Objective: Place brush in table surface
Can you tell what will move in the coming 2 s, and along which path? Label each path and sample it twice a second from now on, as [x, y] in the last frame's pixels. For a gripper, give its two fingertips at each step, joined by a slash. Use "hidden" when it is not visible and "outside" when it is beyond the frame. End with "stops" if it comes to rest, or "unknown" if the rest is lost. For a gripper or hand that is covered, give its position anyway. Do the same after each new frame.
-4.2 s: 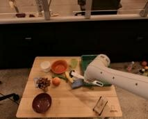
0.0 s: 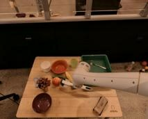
white dish brush with black bristles: [75, 85] [74, 92] [73, 97] [75, 98] [75, 98]
robot's right gripper: [76, 87]/[76, 85] [75, 94]/[75, 93] [74, 99]/[74, 98] [77, 101]/[76, 96] [78, 106]/[76, 91]

